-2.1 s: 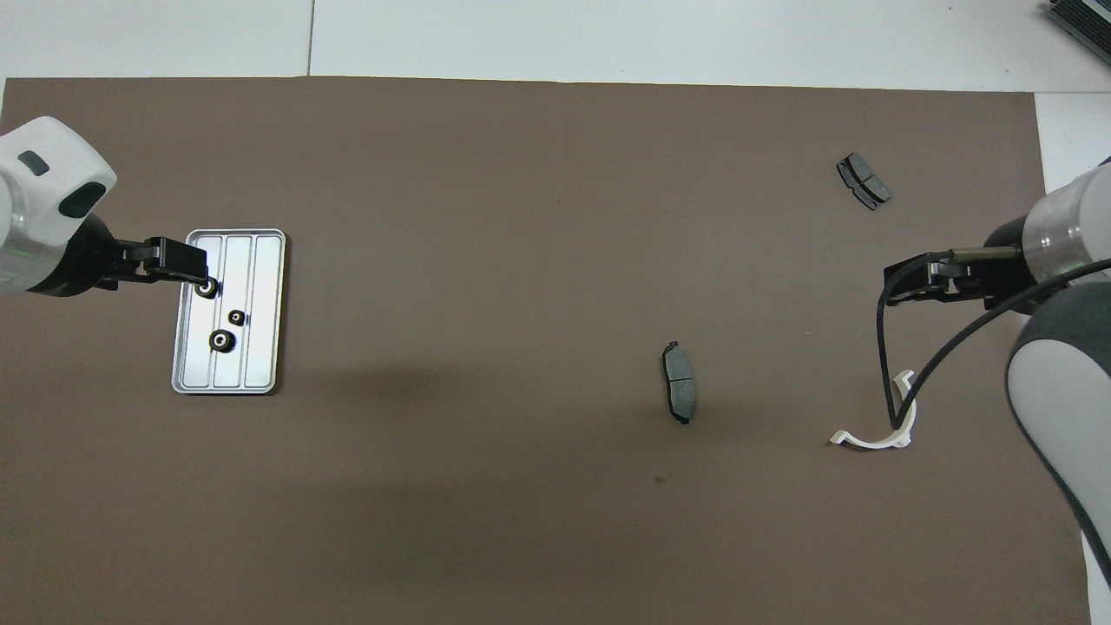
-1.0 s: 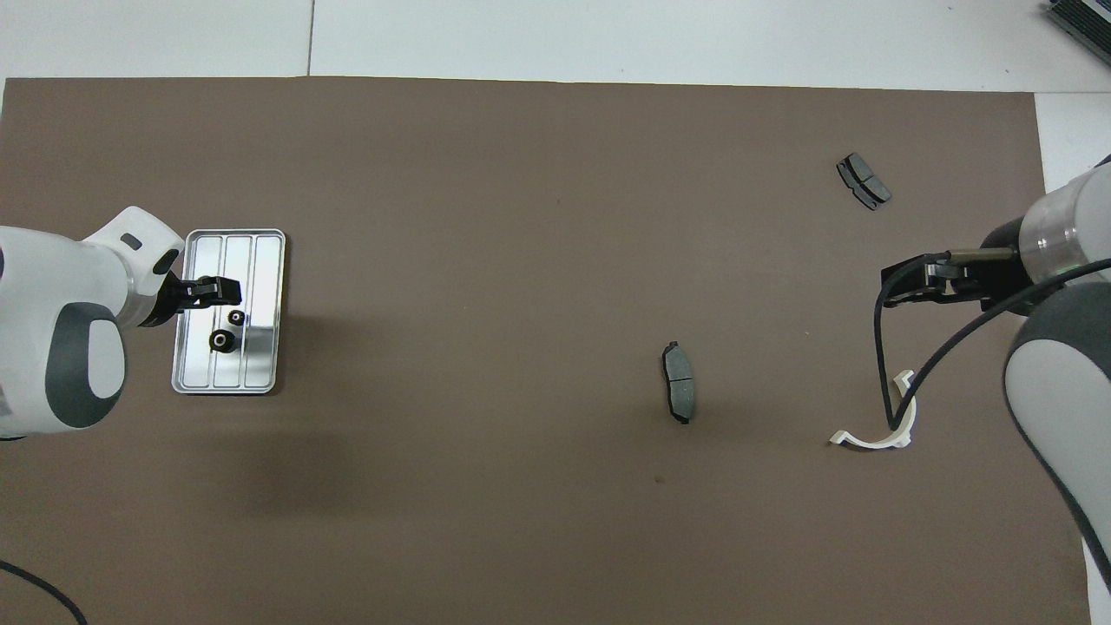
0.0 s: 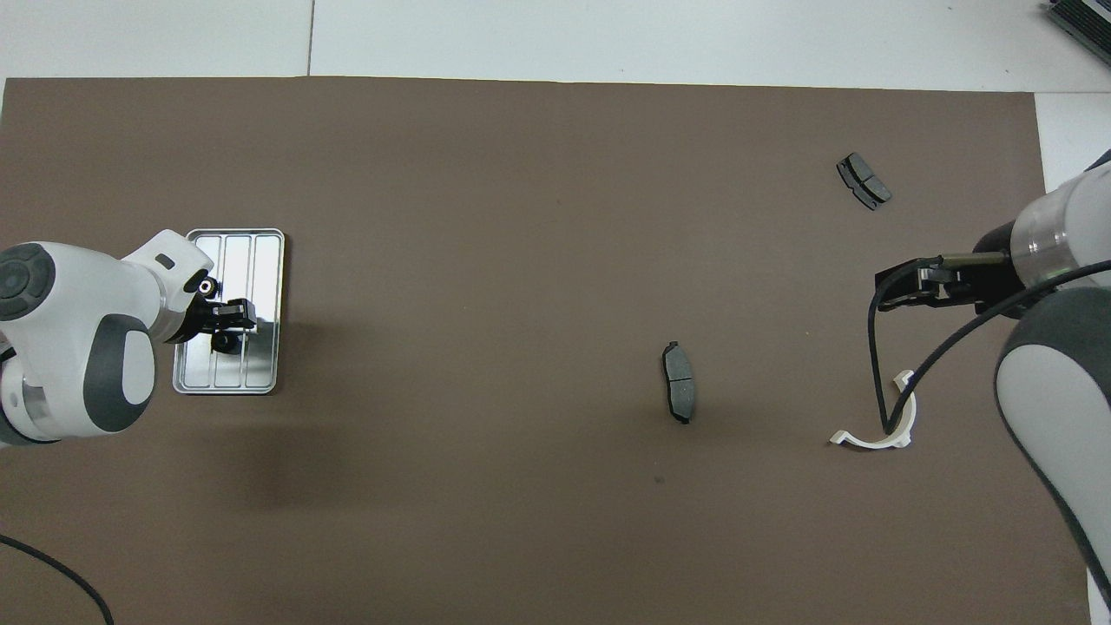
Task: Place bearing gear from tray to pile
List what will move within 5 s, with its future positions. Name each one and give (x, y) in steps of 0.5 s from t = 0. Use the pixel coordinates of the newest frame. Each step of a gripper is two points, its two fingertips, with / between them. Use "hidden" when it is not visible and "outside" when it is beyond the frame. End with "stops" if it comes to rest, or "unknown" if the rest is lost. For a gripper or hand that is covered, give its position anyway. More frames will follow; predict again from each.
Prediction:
small black bearing gear: (236, 318) (236, 318) (240, 316) (240, 315) (313, 299) (435, 295) (521, 304) hidden (505, 330) stops
robot's left gripper: (244, 316)/(208, 322) (241, 314)/(213, 318) (241, 309)/(220, 313) (240, 308)/(224, 310) (267, 266)/(251, 270) (414, 287)/(399, 292) (497, 304)/(482, 309) (527, 307)/(486, 319) (435, 252)/(394, 272) (301, 259)/(259, 274) (235, 294)/(192, 306)
robot's right gripper: (977, 301)/(886, 298) (975, 299)/(884, 296) (974, 296)/(883, 294) (974, 296)/(883, 294) (974, 297)/(883, 294) (973, 298)/(882, 295) (973, 298)/(882, 296) (973, 286)/(882, 283) (932, 268)/(844, 265) (750, 265)/(671, 258) (633, 275)/(563, 265)

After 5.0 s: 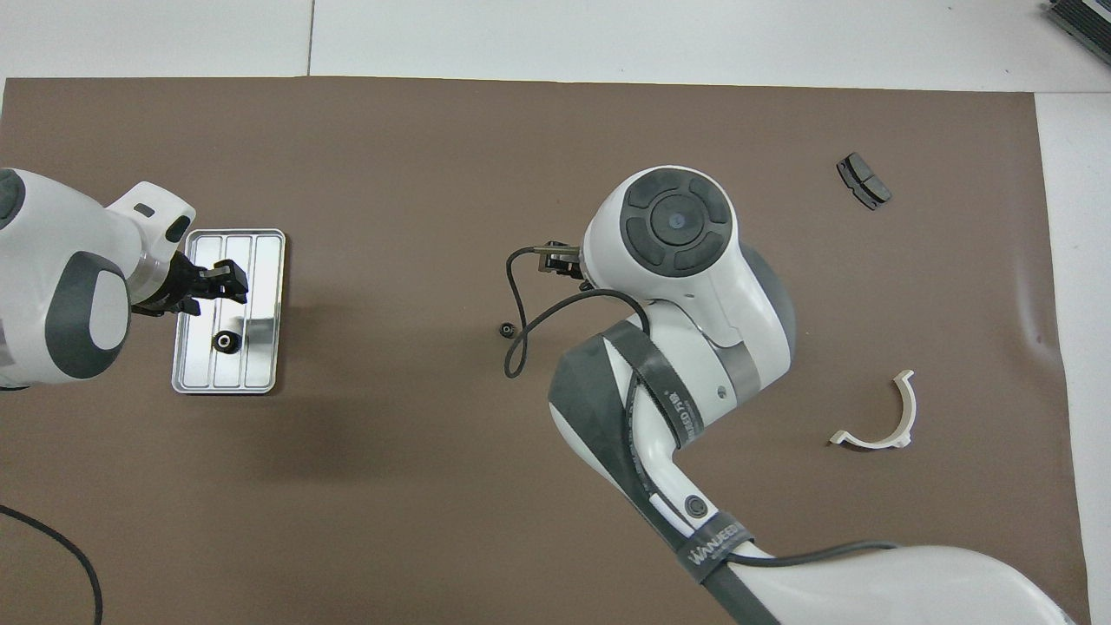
small black bearing gear: (505, 330) (505, 330) hidden hidden hidden hidden hidden hidden hidden hidden (856, 297)
black bearing gear: (226, 342) (226, 342) (226, 342) (226, 334) (225, 302) (332, 280) (476, 285) hidden hidden (502, 326) (502, 326)
robot's left gripper: (236, 292)/(192, 304) (238, 315)/(199, 327) (234, 325)/(201, 335) (232, 331)/(209, 338) (226, 290)/(203, 297) (332, 271)/(310, 280) (469, 286)/(447, 296) (526, 307)/(485, 323) (469, 268)/(429, 290) (322, 231)/(283, 254) (203, 242)/(160, 258)
robot's right gripper: (638, 275)/(567, 265) (567, 297)/(502, 288) (542, 307)/(487, 299) (528, 326)/(482, 321) (514, 329)/(499, 328) (546, 295)/(531, 293) (672, 273)/(656, 271) (782, 293)/(767, 293) (873, 293)/(858, 294) (874, 297)/(852, 297) (871, 269)/(811, 270)

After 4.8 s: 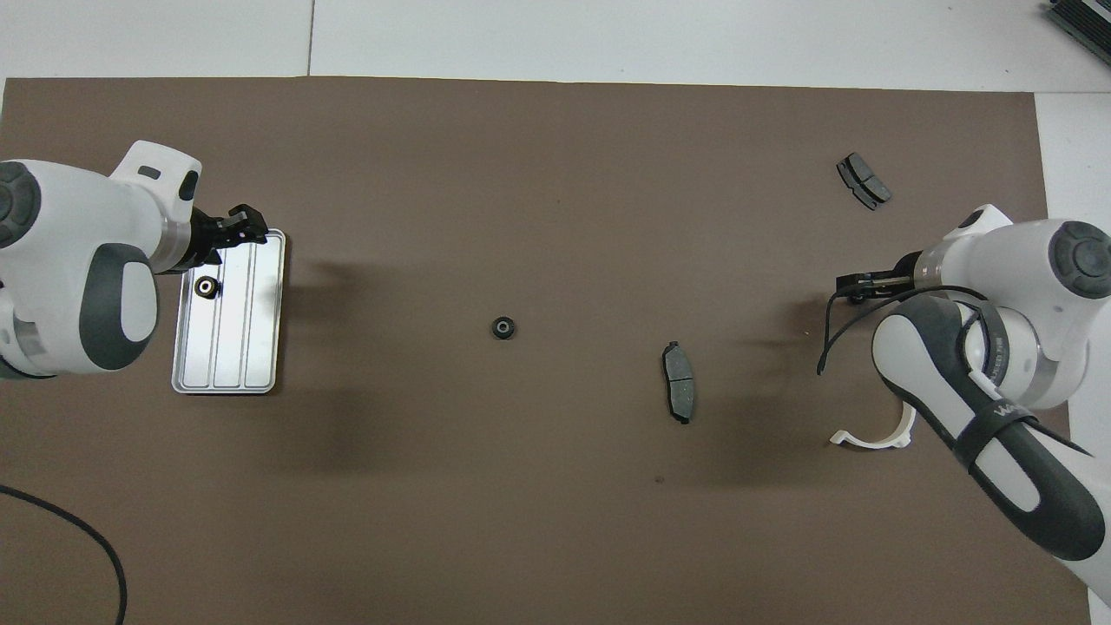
black bearing gear: (207, 286) (207, 286) (207, 286) (209, 286) (212, 286) (209, 277) (241, 259) (327, 252) (439, 266) hidden (509, 309)
robot's left gripper: (254, 232)/(212, 252) (194, 250)/(153, 264) (210, 263)/(173, 275) (215, 270)/(186, 280) (212, 271)/(191, 278) (212, 268)/(190, 275) (222, 242)/(201, 249) (323, 235)/(303, 245) (449, 253)/(429, 263) (522, 288)/(496, 299) (513, 258)/(463, 282)
robot's right gripper: (889, 285)/(842, 286) (802, 264)/(741, 260) (677, 275)/(612, 266) (575, 285)/(515, 274) (545, 293)/(488, 282) (533, 322)/(481, 315) (526, 325)/(488, 321) (522, 320)/(500, 318) (579, 278)/(556, 274) (691, 277)/(667, 276) (782, 298)/(760, 299)

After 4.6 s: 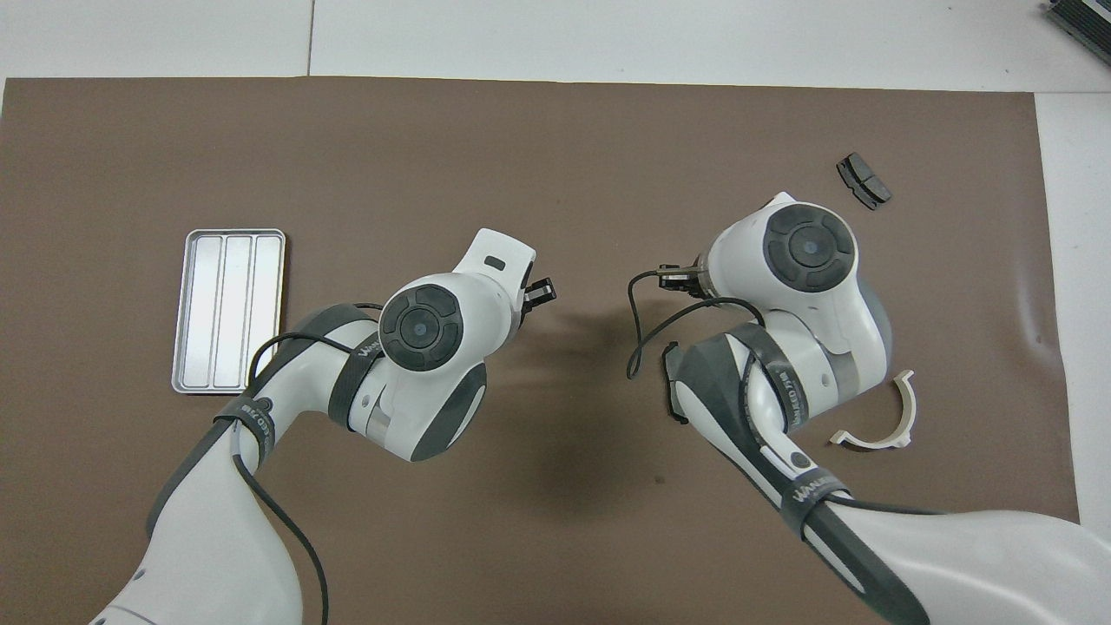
robot's left gripper: (531, 291)/(501, 303) (482, 232)/(432, 261) (332, 202)/(277, 231) (202, 232)/(133, 249) (145, 240)/(63, 255) (135, 255)/(57, 263) (154, 272)/(76, 279) (153, 273)/(77, 280) (139, 242)/(65, 249) (166, 220)/(93, 226) (180, 219)/(91, 225)
robot's right gripper: (711, 283)/(688, 282) (794, 301)/(773, 302) (825, 323)/(803, 324) (831, 303)/(771, 308) (737, 286)/(674, 285) (629, 282)/(570, 274) (559, 296)/(508, 286) (539, 298)/(497, 289) (526, 304)/(499, 299) (550, 280)/(528, 275) (670, 245)/(647, 242)

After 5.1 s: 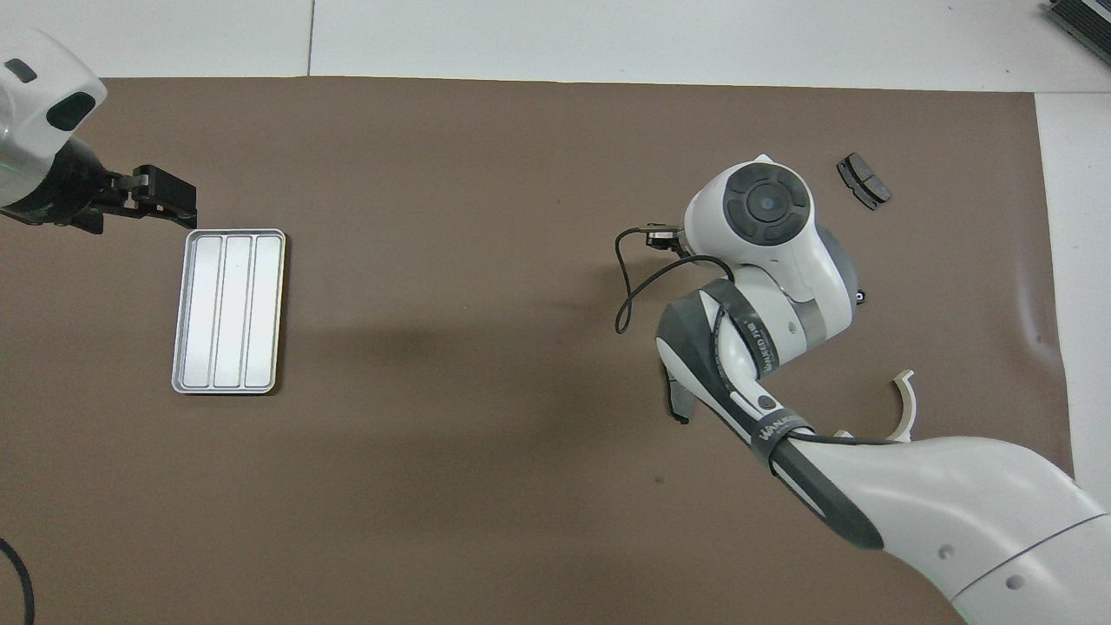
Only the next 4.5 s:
robot's right gripper: (702, 244)/(678, 242) (801, 234)/(778, 235) (841, 211)/(786, 216) (872, 206)/(804, 209) (909, 227)/(827, 226) (962, 228)/(870, 226) (977, 233)/(882, 232) (1011, 266)/(910, 264) (1009, 285)/(910, 283) (997, 289)/(900, 286)

